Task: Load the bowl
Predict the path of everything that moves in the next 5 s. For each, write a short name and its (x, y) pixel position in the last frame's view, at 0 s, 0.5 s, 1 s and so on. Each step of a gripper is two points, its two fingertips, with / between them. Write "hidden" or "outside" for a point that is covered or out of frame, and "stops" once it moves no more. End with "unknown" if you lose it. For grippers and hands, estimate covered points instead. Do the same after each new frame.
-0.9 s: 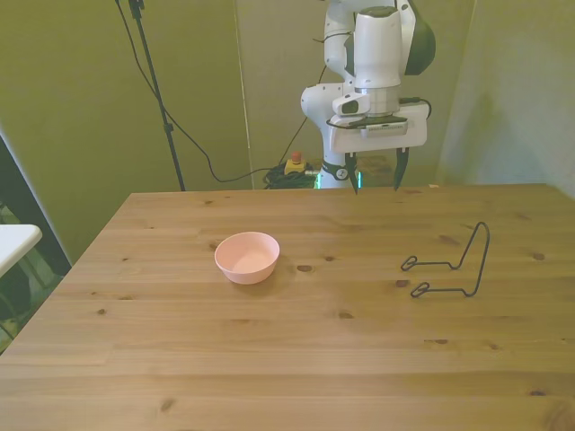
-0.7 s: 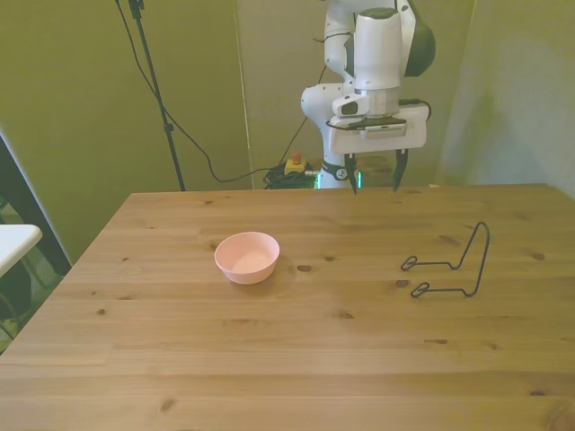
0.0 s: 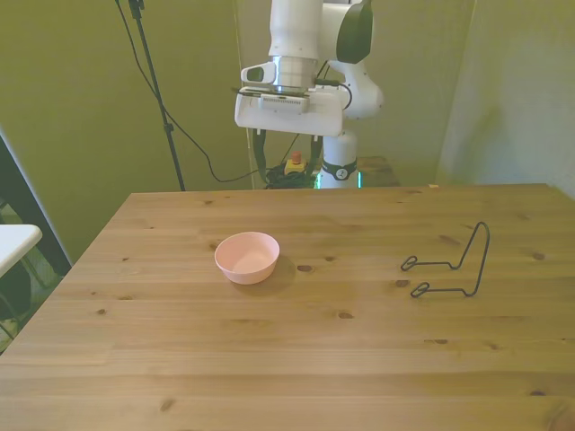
pink bowl: (247, 258) (247, 258) (247, 258) (247, 258) (247, 258) (258, 251) (271, 243) (313, 209) (398, 222) (429, 235) (456, 241)
gripper: (266, 175)/(305, 180) (251, 217)/(291, 224) (252, 255)/(290, 264) (251, 259)/(289, 268) (261, 263)/(283, 268) (270, 266)/(276, 268) (280, 259)/(281, 259) (344, 204)/(344, 204) (413, 215)/(413, 215) (452, 217)/(452, 217) (480, 222)/(480, 222)

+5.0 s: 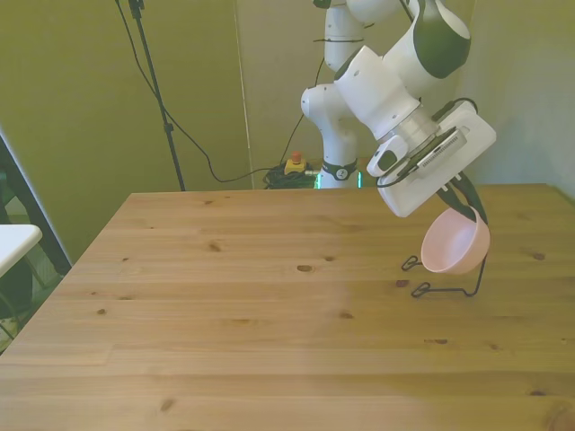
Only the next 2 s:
pink bowl: (456, 241) (451, 248) (448, 253) (449, 257) (448, 260)
gripper: (480, 222)/(480, 222) (471, 226)/(471, 226) (467, 231)/(467, 231) (467, 233)/(467, 233) (464, 236)/(468, 231)

